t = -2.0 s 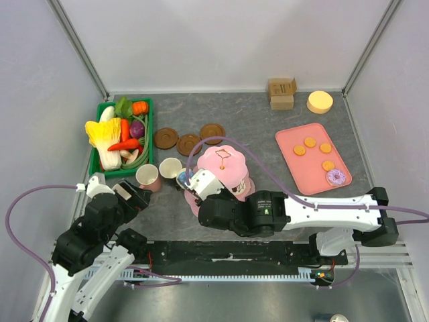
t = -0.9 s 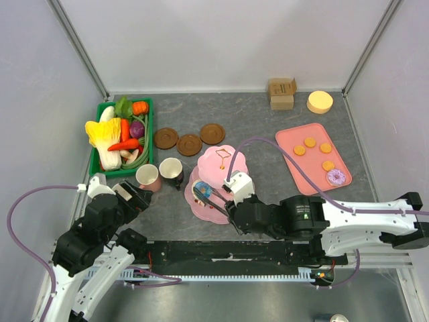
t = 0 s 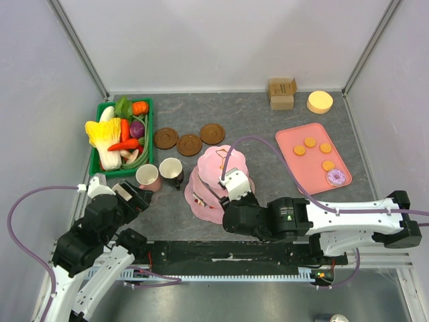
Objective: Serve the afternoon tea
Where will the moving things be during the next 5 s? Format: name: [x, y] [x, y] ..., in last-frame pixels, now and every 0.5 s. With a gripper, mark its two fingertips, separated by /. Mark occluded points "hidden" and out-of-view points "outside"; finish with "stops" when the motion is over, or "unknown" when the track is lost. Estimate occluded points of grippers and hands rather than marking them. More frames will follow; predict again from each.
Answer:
metal tongs: [221, 197] [217, 197] [213, 197] [215, 198] [217, 202] [221, 176] [225, 141] [237, 107] [302, 124] [320, 162] [330, 184]
robot's left gripper: [134, 205]/[151, 192] [134, 205]/[151, 191] [134, 205]/[151, 191] [134, 204]/[151, 191] [134, 204]/[151, 191] [135, 205]/[152, 191] [135, 204]/[152, 191] [140, 198]/[157, 185] [149, 190]/[166, 178] [152, 183]/[170, 171] [151, 181]/[169, 168]
robot's right gripper: [228, 208]/[239, 201] [224, 209]/[236, 201] [221, 208]/[234, 200] [221, 208]/[234, 200] [227, 213]/[240, 204] [230, 222]/[241, 212] [202, 217]/[210, 204] [234, 111]/[247, 109] [326, 152]/[339, 157] [328, 179]/[341, 186] [324, 185]/[338, 192]

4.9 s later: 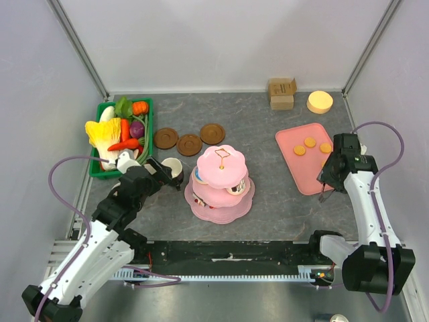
metal tongs: [329, 185] [332, 183] [334, 180] [327, 153] [298, 112] [234, 119] [200, 153] [211, 177] [221, 200] [226, 206] [227, 205]
purple frosted donut: hidden hidden hidden [310, 114] [275, 84] [195, 94] [160, 136] [177, 159] [194, 182] [202, 188] [205, 187]
robot's left gripper: [151, 181]/[169, 169] [152, 180]/[169, 168] [152, 180]/[170, 168] [153, 181]/[171, 169] [150, 182]/[168, 170] [147, 189]/[165, 176] [130, 203]/[147, 187] [126, 206]/[142, 189] [135, 205]/[150, 189] stops
robot's right gripper: [324, 183]/[337, 189] [325, 188]/[339, 195] [328, 182]/[339, 187] [329, 164]/[339, 168] [311, 115]/[319, 116] [222, 115]/[229, 111] [202, 185]/[208, 177] [223, 219]/[229, 211] [232, 215]/[239, 207] [232, 212]/[239, 205] [234, 211]/[242, 204]

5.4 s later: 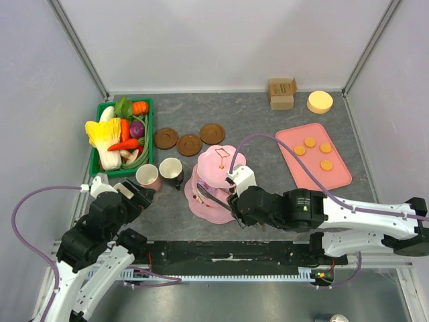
metal tongs: [227, 205] [227, 206] [230, 207] [228, 193] [225, 176] [247, 140] [290, 120] [303, 150] [301, 158] stops
robot's left gripper: [137, 205]/[153, 190] [138, 205]/[153, 190] [139, 205]/[155, 191] [139, 205]/[155, 191] [140, 205]/[155, 190] [142, 200]/[159, 186] [145, 197]/[161, 184] [151, 195]/[168, 182] stops
robot's right gripper: [234, 212]/[244, 204] [233, 213]/[245, 203] [236, 214]/[248, 204] [241, 217]/[252, 207] [237, 221]/[244, 208] [240, 140]/[256, 133] [290, 115]/[307, 117] [300, 159]/[314, 161] [295, 161]/[309, 163] [295, 162]/[308, 164] [298, 164]/[308, 165]

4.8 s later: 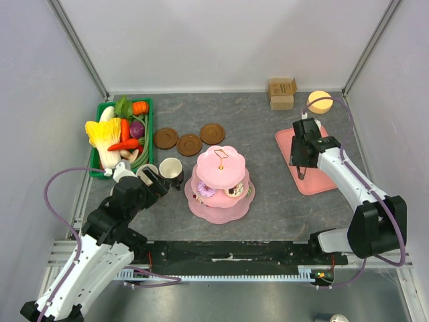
metal tongs: [300, 162] [303, 160] [303, 153] [270, 153] [260, 160] [258, 167] [258, 167] [270, 160] [293, 145] [305, 154] [306, 157]
round orange biscuit: hidden hidden [294, 131] [241, 135] [225, 145] [222, 154] stops
robot's right gripper: [296, 164]/[308, 165] [300, 164]/[309, 165] [303, 156]/[312, 157] [270, 158]/[276, 155] [261, 170]/[267, 166] [262, 175]/[268, 172] [260, 176]/[268, 171] [266, 165]/[275, 161] [287, 147]/[301, 147] [301, 159]/[314, 161] [302, 161]/[315, 164]

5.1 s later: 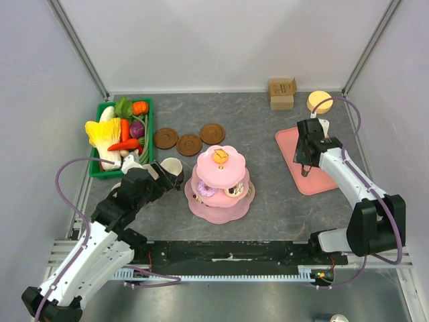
metal tongs: [306, 157] [306, 158] [306, 159] [306, 150] [292, 146] [274, 164] [271, 174] [272, 175] [277, 171] [298, 161] [316, 153]
round orange biscuit: hidden hidden hidden hidden [276, 123] [241, 142] [235, 156] [231, 165] stops
robot's left gripper: [157, 188]/[175, 177] [157, 188]/[175, 177] [157, 188]/[175, 177] [157, 188]/[174, 176] [156, 190]/[174, 178] [155, 192]/[172, 180] [153, 193]/[171, 181] [152, 193]/[170, 181] [152, 193]/[170, 181] [154, 188]/[171, 176] [162, 176]/[180, 167]
robot's right gripper: [302, 161]/[315, 164] [303, 160]/[315, 162] [304, 159]/[313, 162] [309, 152]/[318, 155] [292, 148]/[299, 149] [277, 173]/[282, 171] [275, 183]/[280, 180] [274, 183]/[281, 178] [278, 177]/[285, 173] [296, 154]/[307, 155] [316, 157]/[329, 160]

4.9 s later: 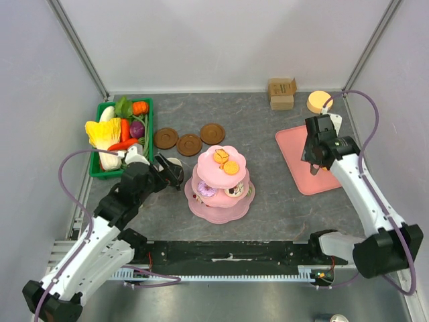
metal tongs: [315, 154] [321, 152] [320, 153] [320, 155] [323, 151] [321, 139] [295, 133] [248, 149] [225, 168] [232, 179] [239, 179]
round orange biscuit: hidden hidden hidden hidden hidden hidden [277, 111] [210, 131] [182, 155] [195, 168] [203, 168]
robot's left gripper: [162, 177]/[180, 167] [159, 175]/[177, 166] [159, 175]/[177, 166] [157, 174]/[175, 165] [157, 175]/[175, 165] [157, 179]/[175, 169] [157, 185]/[175, 175] [157, 190]/[176, 180] [156, 194]/[174, 183] stops
robot's right gripper: [311, 158]/[324, 161] [318, 154]/[332, 157] [316, 154]/[329, 156] [317, 156]/[328, 158] [319, 153]/[328, 156] [321, 142]/[329, 144] [297, 130]/[305, 131] [253, 143]/[259, 139] [227, 179]/[231, 171] [241, 188]/[246, 181] [247, 185]/[252, 178]

